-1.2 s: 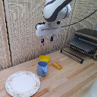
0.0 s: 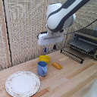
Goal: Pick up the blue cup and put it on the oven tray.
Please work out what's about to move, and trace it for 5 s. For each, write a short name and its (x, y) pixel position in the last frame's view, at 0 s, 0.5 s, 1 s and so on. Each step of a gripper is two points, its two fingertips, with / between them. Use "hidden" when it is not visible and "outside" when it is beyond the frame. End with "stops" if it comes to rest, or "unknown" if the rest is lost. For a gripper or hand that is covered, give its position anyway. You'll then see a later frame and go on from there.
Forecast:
blue cup: (42, 69) (42, 69) (42, 69) (42, 69) (42, 69) (41, 66) (40, 60) (38, 51) (42, 42) (48, 34) (54, 30)
gripper: (55, 48)/(46, 50) (54, 57)/(45, 59) (52, 63)/(44, 65) (51, 67)/(43, 69) (48, 67)/(45, 68) (46, 65)/(46, 65) (45, 58)/(44, 58) (42, 50)/(42, 50) (47, 41)/(47, 41) (53, 35)/(52, 34) (59, 31)/(58, 31)

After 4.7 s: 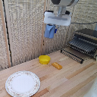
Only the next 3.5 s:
blue cup: (50, 31) (57, 29) (64, 30) (70, 31) (76, 34) (79, 37) (80, 40) (81, 42)
gripper: (55, 32)/(54, 32) (61, 30)/(61, 30) (68, 30)/(68, 30) (75, 31)/(75, 31) (82, 34)/(82, 34) (84, 37)/(83, 37) (85, 40)/(85, 40) (88, 42)/(85, 42)

